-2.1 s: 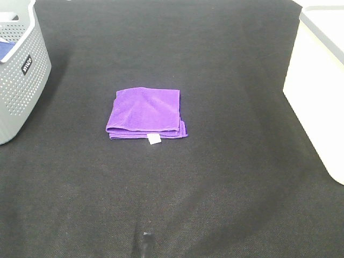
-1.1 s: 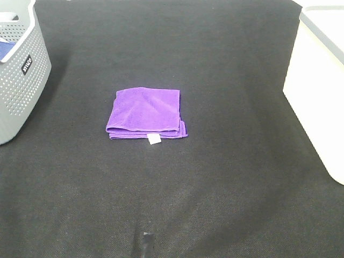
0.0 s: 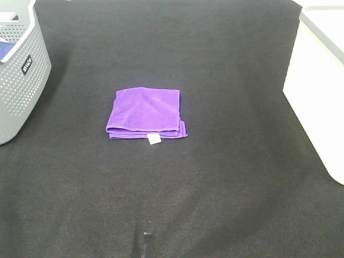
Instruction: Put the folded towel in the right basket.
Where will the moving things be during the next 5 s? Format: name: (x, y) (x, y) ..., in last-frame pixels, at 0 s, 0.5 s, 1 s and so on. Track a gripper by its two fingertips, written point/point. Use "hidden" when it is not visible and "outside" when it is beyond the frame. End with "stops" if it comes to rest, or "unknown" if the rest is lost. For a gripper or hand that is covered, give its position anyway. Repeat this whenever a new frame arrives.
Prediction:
black robot gripper: outside outside outside outside outside (304, 59)/(343, 63) (217, 57)/(263, 63) (170, 89)/(207, 97) (162, 100)/(194, 111) (158, 98)/(188, 111) (148, 99)/(174, 109)

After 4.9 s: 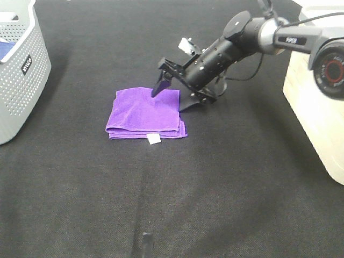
folded purple towel: (146, 113) (144, 114) (149, 114) (210, 42) hidden hidden hidden hidden hidden hidden hidden
black robot gripper: (153, 96)/(179, 110) (140, 104)/(163, 107) (155, 107)/(164, 106) outside outside outside outside outside outside outside outside

